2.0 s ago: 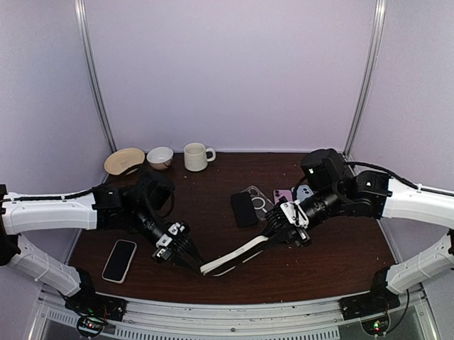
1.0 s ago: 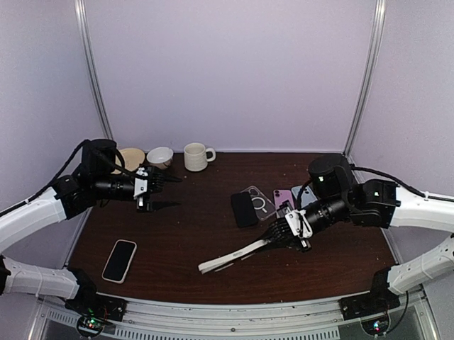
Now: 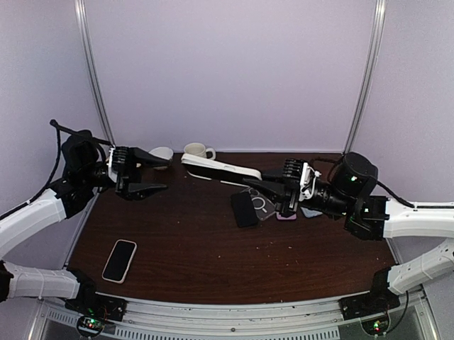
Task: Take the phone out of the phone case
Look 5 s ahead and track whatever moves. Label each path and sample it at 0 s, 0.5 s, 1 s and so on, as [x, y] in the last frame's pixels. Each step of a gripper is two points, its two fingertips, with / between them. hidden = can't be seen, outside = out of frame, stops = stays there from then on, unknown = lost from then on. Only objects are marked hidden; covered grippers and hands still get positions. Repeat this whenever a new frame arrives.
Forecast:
silver phone with black screen: [221, 172] [216, 175] [213, 181] [211, 184] [210, 186] [210, 192] [209, 198] [209, 203] [209, 212] [209, 220] [225, 228]
white phone case: [221, 170] [216, 172] [213, 179] [211, 183] [210, 185] [210, 190] [209, 197] [209, 202] [209, 210] [209, 217] [224, 224]
robot's left gripper: [169, 163]/[167, 187] [180, 183]/[173, 204] [184, 184]/[178, 203] [180, 186]/[175, 202] [180, 188]/[176, 203] [181, 195]/[177, 206] [180, 206]/[177, 213] [179, 211]/[177, 217] [179, 221]/[176, 227] [179, 224]/[176, 230] [186, 199]/[184, 212]
robot's right gripper: [245, 177]/[246, 174] [241, 178]/[241, 175] [240, 183]/[240, 179] [238, 186]/[239, 182] [236, 189]/[236, 186] [236, 191]/[236, 188] [235, 198]/[235, 195] [234, 205]/[234, 202] [235, 212]/[234, 209] [235, 219]/[234, 216] [249, 220]/[248, 217]

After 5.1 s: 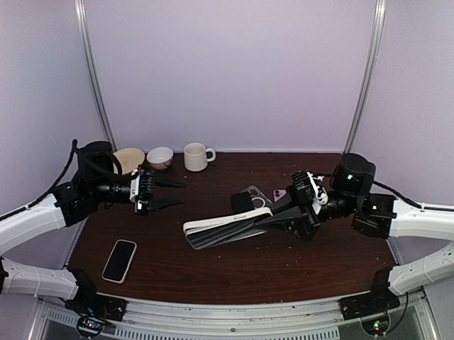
silver phone with black screen: [229, 229] [243, 208] [246, 200] [240, 202] [233, 205] [229, 201] [222, 197] [217, 195] [212, 200] [207, 209] [203, 218]
white phone case: [228, 225] [243, 204] [246, 197] [239, 199] [232, 201] [229, 197] [222, 192] [217, 189] [214, 194] [210, 204] [207, 214]
robot's left gripper: [186, 187]/[185, 202] [175, 160]/[179, 173] [183, 193]/[181, 208] [184, 211]/[177, 226] [190, 206]/[184, 221] [195, 199]/[188, 219] [197, 193]/[194, 209] [197, 192]/[196, 200] [196, 195]/[195, 198] [195, 204]/[194, 207] [192, 216]/[191, 218]
robot's right gripper: [254, 222]/[254, 219] [266, 206]/[266, 204] [268, 197]/[269, 194] [267, 201]/[267, 198] [256, 204]/[256, 201] [254, 201]/[254, 198] [244, 198]/[244, 195] [239, 197]/[239, 194] [236, 197]/[236, 194] [243, 226]/[242, 191] [230, 224]/[235, 194]

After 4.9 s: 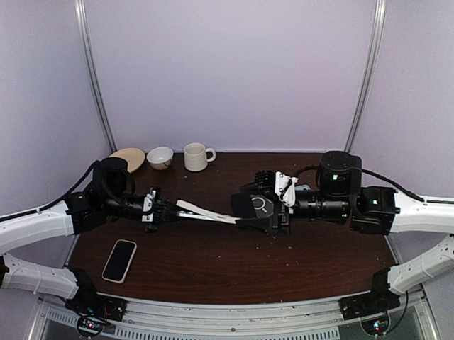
silver phone with black screen: [203, 217] [203, 223] [202, 224] hidden hidden hidden hidden hidden hidden [199, 212] [197, 198]
robot's left gripper: [192, 214]/[192, 216] [190, 219]/[190, 221] [190, 222]/[189, 224] [190, 222]/[189, 225] [189, 222]/[188, 225] [188, 222]/[188, 225] [188, 219]/[188, 221] [187, 216]/[187, 218] [186, 213]/[186, 215] [182, 203]/[182, 205] [180, 193]/[180, 196]
robot's right gripper: [236, 223]/[240, 192] [199, 235]/[205, 208] [180, 223]/[187, 202] [178, 217]/[184, 203] [179, 217]/[180, 211] [180, 217]/[182, 210] [179, 215]/[181, 211] [180, 214]/[182, 210] [183, 211]/[184, 208] [226, 206]/[228, 203] [295, 180]/[297, 178]

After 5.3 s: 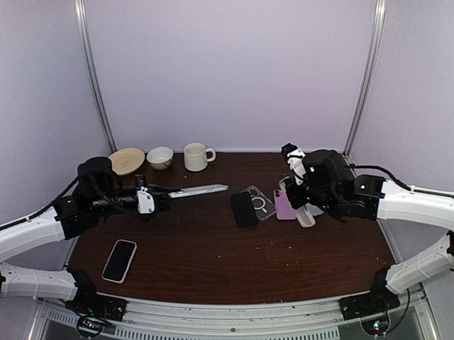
silver phone with black screen: [196, 191] [191, 182] [188, 176] [186, 172] [183, 181] [180, 201] [178, 212] [177, 217] [169, 230] [160, 235] [160, 235]
white phone case: [297, 203] [242, 205] [220, 208] [219, 212] [219, 213] [219, 213] [217, 214] [214, 216] [198, 230] [187, 239] [187, 239]
black phone: [244, 209] [244, 209] [244, 209] [244, 209] [244, 209] [244, 209] [241, 210] [237, 212] [222, 224] [209, 234] [211, 232]
clear case with white ring: [258, 203] [258, 203] [258, 203] [258, 203] [258, 203] [258, 203] [255, 203] [251, 204] [239, 210] [232, 213] [231, 212]
robot's left gripper: [179, 191]/[179, 193] [172, 182]/[173, 184] [172, 181]/[172, 183] [171, 180]/[172, 182] [170, 174]/[170, 176] [165, 208]/[165, 209] [171, 208]/[172, 208] [164, 214]/[167, 215] [151, 221]/[161, 225] [140, 208]/[156, 217] [110, 197]/[135, 204]
robot's right gripper: [287, 181]/[289, 180] [232, 178]/[235, 178] [213, 189]/[218, 191] [217, 189]/[235, 190] [236, 198]/[256, 194] [234, 206]/[254, 202] [233, 204]/[252, 200] [223, 205]/[243, 201] [206, 214]/[225, 209] [201, 214]/[220, 206] [221, 208]/[241, 198]

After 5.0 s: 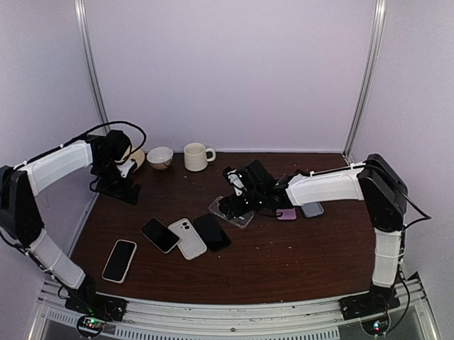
phone in pale pink case: [119, 261] [119, 261] [119, 261] [119, 261] [119, 261] [119, 261] [120, 260] [128, 257] [150, 238] [180, 230] [213, 232]
robot's left gripper: [112, 196]/[136, 203] [104, 239]/[132, 241] [100, 250]/[129, 253] [108, 261]/[135, 262] [117, 257]/[132, 258] [104, 247]/[131, 247] [111, 253]/[137, 251] [119, 250]/[140, 250] [143, 222]/[164, 225] [175, 214]/[191, 224] [210, 215]/[222, 231]
robot's right gripper: [221, 208]/[241, 199] [222, 209]/[242, 197] [207, 227]/[226, 212] [206, 227]/[225, 212] [207, 229]/[226, 214] [209, 229]/[228, 213] [211, 228]/[230, 213] [214, 227]/[234, 211] [221, 219]/[242, 205] [239, 200]/[260, 191] [236, 211]/[254, 209]

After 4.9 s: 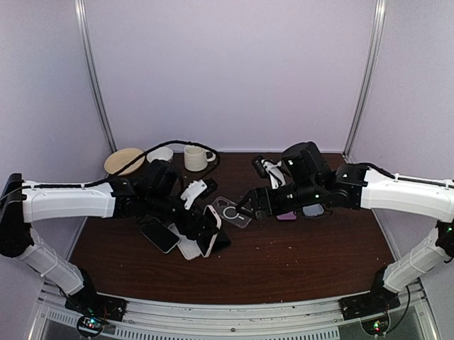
phone in pale pink case: [209, 231] [225, 234] [231, 235] [233, 236] [234, 236] [239, 229] [243, 214] [246, 198] [244, 199] [236, 221] [233, 225]
robot's left gripper: [205, 215]/[217, 230] [225, 219]/[235, 236] [232, 221]/[242, 237] [236, 221]/[246, 239] [234, 215]/[247, 236] [208, 183]/[225, 210] [172, 164]/[188, 191] [185, 171]/[192, 200] [190, 186]/[187, 219] [190, 201]/[181, 231] [197, 225]/[185, 250]
robot's right gripper: [237, 209]/[256, 206] [234, 219]/[251, 219] [237, 230]/[249, 230] [240, 232]/[245, 232] [243, 233]/[244, 233] [250, 220]/[252, 220] [260, 195]/[261, 194] [263, 187]/[265, 185] [259, 201]/[259, 198] [256, 218]/[255, 216] [250, 223]/[249, 220]

